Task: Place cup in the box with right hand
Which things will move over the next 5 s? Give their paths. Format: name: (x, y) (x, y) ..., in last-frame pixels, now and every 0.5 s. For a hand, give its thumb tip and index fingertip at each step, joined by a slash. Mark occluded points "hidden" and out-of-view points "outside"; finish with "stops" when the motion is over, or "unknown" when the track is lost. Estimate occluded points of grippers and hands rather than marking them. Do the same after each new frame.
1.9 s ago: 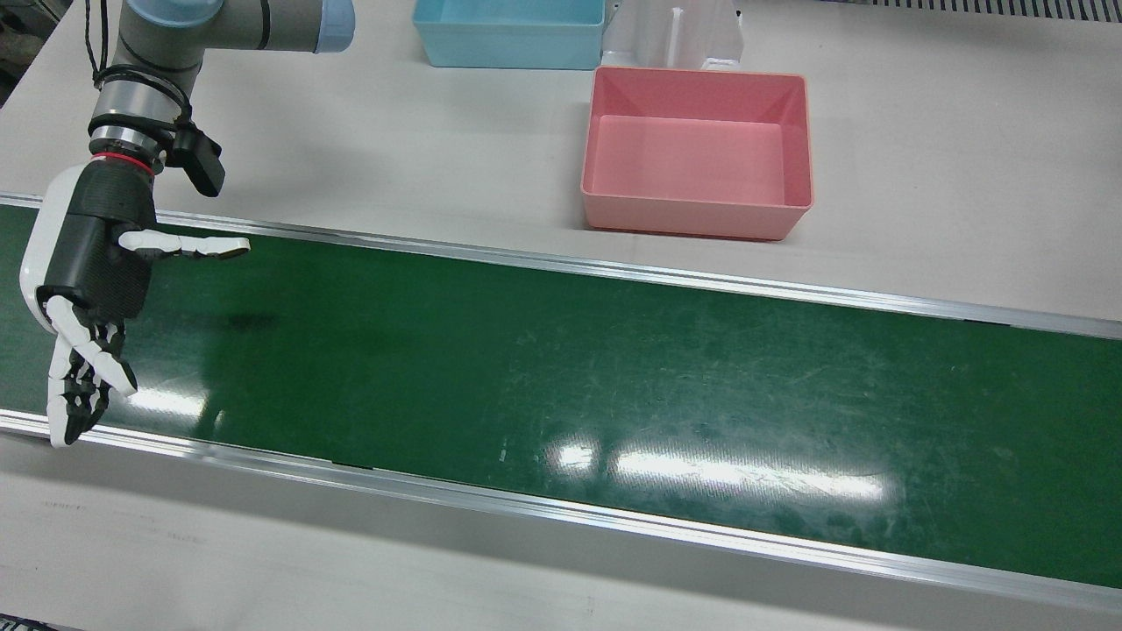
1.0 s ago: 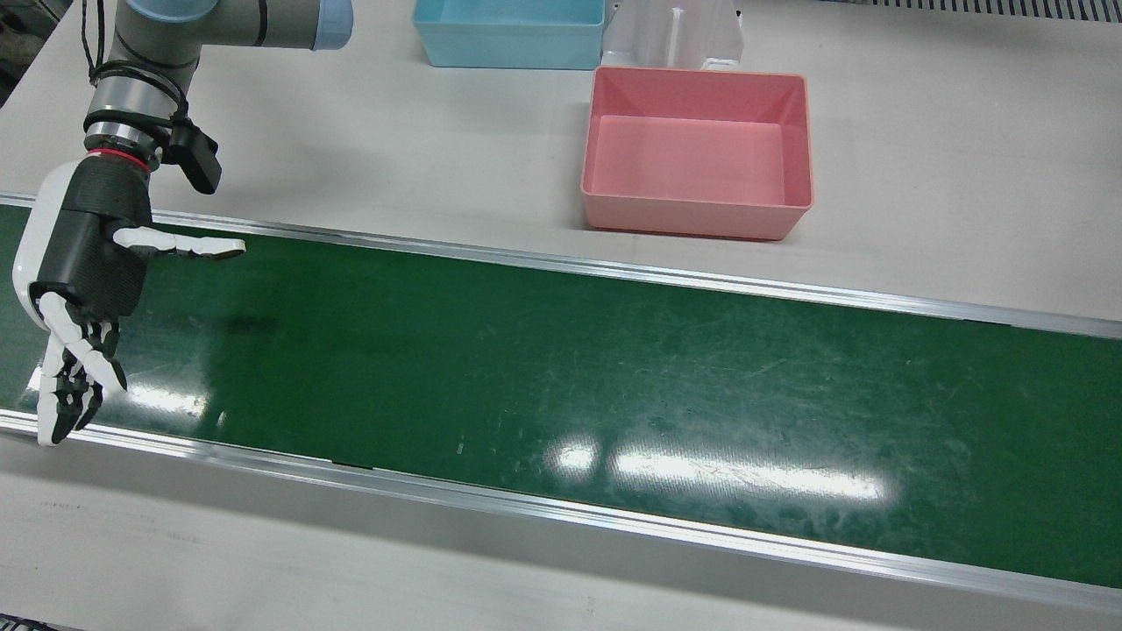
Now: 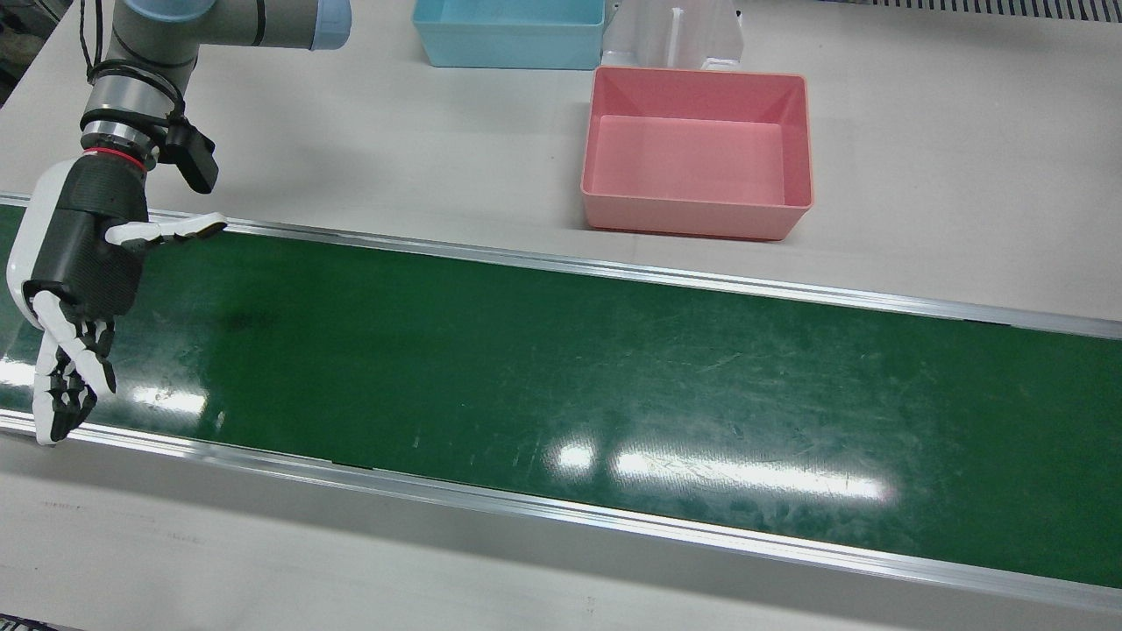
five-fingered robot hand: (224, 221)/(110, 396) (229, 221)/(118, 393) (233, 221)/(125, 390) (237, 221)/(131, 388) (237, 225)/(129, 389) (237, 224)/(135, 385) (238, 220)/(145, 379) (238, 218)/(153, 374) (239, 226)/(138, 384) stops

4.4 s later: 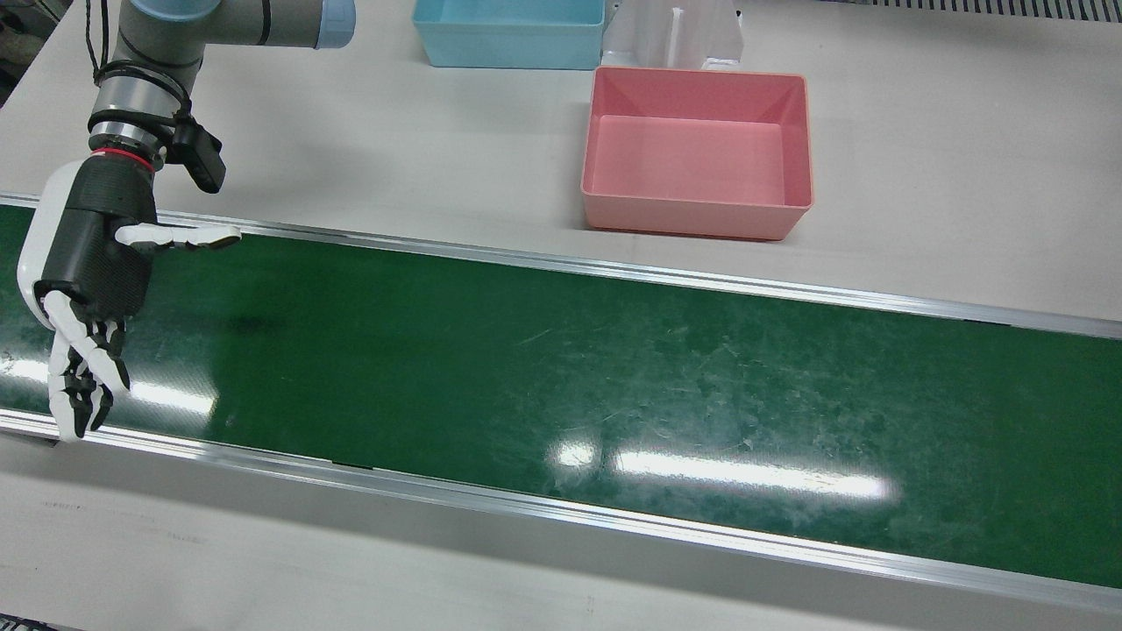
light blue plastic cup: hidden hidden hidden hidden hidden hidden (1120, 450) (1119, 447) (1115, 439) (1104, 432) (1087, 426)
five-fingered robot hand: (240, 233)/(124, 393) (240, 229)/(131, 387) (239, 225)/(137, 382) (238, 222)/(142, 377) (238, 229)/(137, 380) (239, 234)/(132, 385) (240, 237)/(127, 390) (240, 235)/(125, 391) (239, 229)/(126, 388) (227, 266)/(129, 379) (156, 299)/(130, 377)

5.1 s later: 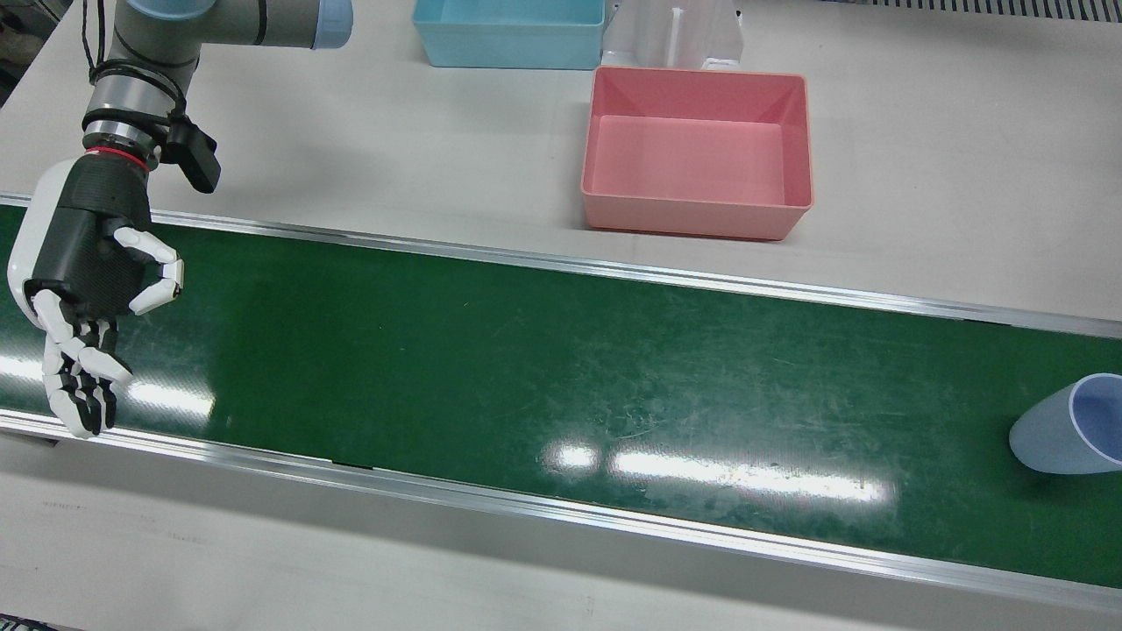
light blue plastic cup: (1082, 424) (1060, 421) (1038, 418) (1013, 414) (987, 410) (961, 407) (936, 403) (910, 399) (884, 396) (857, 392) (832, 388)
five-fingered robot hand: (133, 308)/(130, 377) (162, 308)/(131, 381) (192, 308)/(131, 385) (213, 286)/(134, 387) (232, 260)/(136, 388) (252, 234)/(138, 389) (252, 235)/(145, 398) (252, 237)/(151, 408) (255, 243)/(157, 411) (260, 250)/(163, 410) (270, 251)/(175, 407)

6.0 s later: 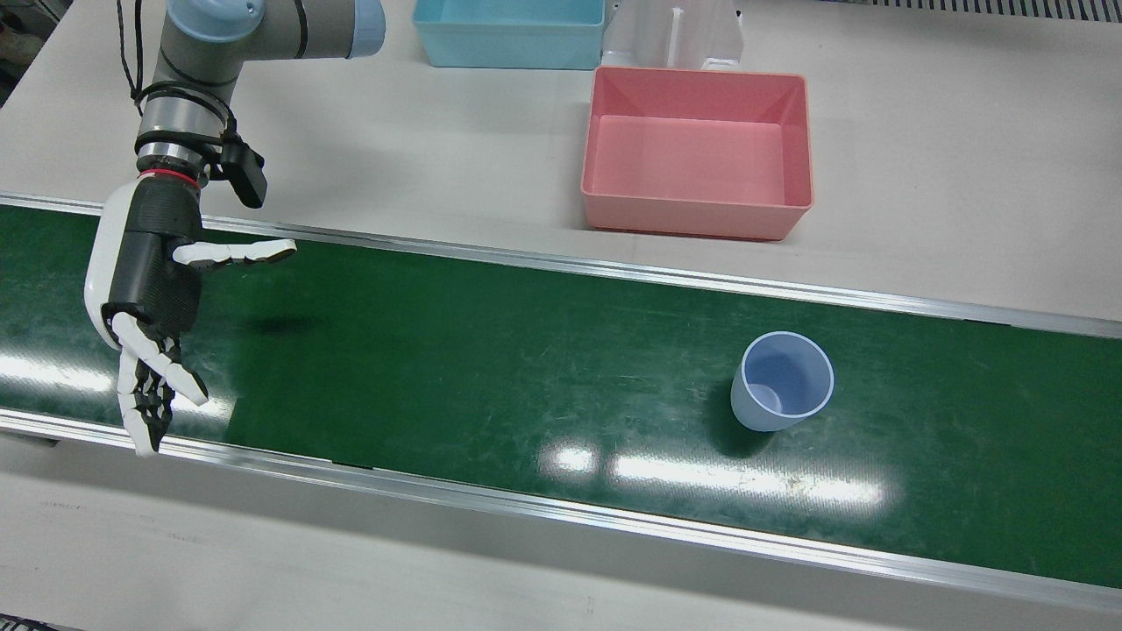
light blue plastic cup: (782, 380) (757, 377) (732, 374) (708, 370) (683, 367) (659, 363) (634, 361) (615, 358) (600, 356) (583, 354) (556, 350)

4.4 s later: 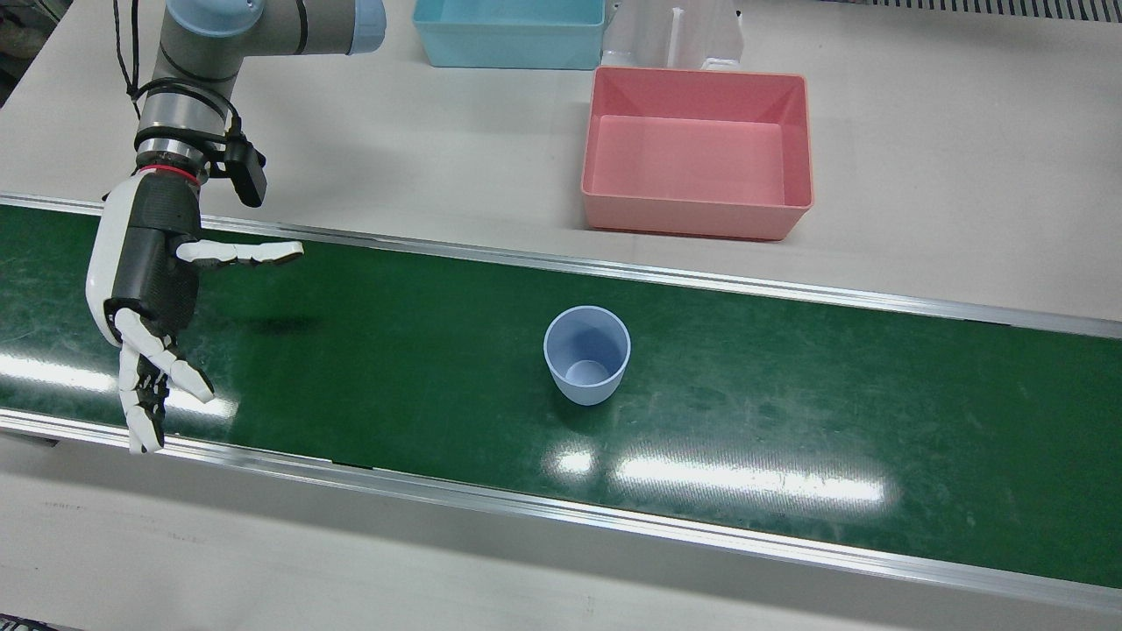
light blue plastic cup: (587, 354) (560, 351) (533, 347) (506, 344) (483, 341) (460, 337) (427, 334) (405, 331) (386, 328) (371, 327) (377, 334)
five-fingered robot hand: (301, 249)/(210, 396) (304, 247)/(216, 393) (306, 246)/(222, 391) (308, 244)/(227, 388) (311, 249)/(231, 390) (315, 256)/(236, 394) (321, 264)/(255, 382) (342, 267)/(283, 384) (368, 268)/(311, 392) (391, 270)/(337, 396) (404, 286)/(353, 384)

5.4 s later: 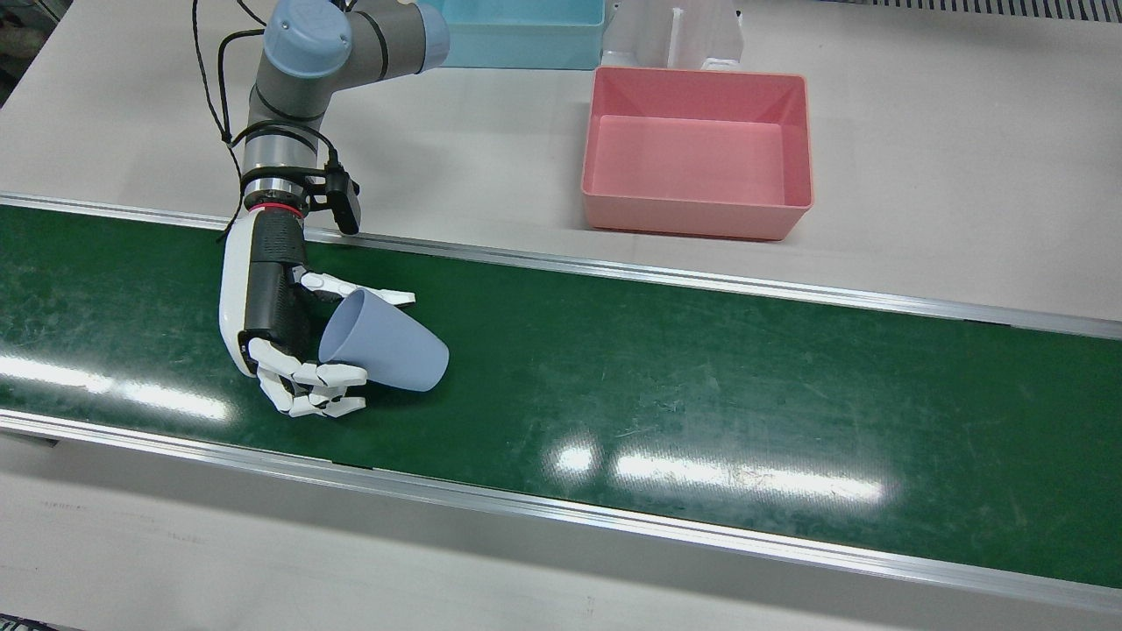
light blue plastic cup: (382, 340) (415, 325) (445, 252) (482, 142) (594, 103) (634, 121) (668, 144) (650, 134) (634, 126) (625, 127) (621, 128)
five-fingered robot hand: (414, 298)/(365, 375) (458, 283)/(412, 352) (466, 203)/(458, 263) (462, 86)/(512, 137) (570, 63)/(632, 97) (614, 84)/(673, 124) (654, 108)/(708, 156) (663, 88)/(707, 148) (639, 80)/(669, 147) (318, 175)/(307, 215) (133, 230)/(98, 254)

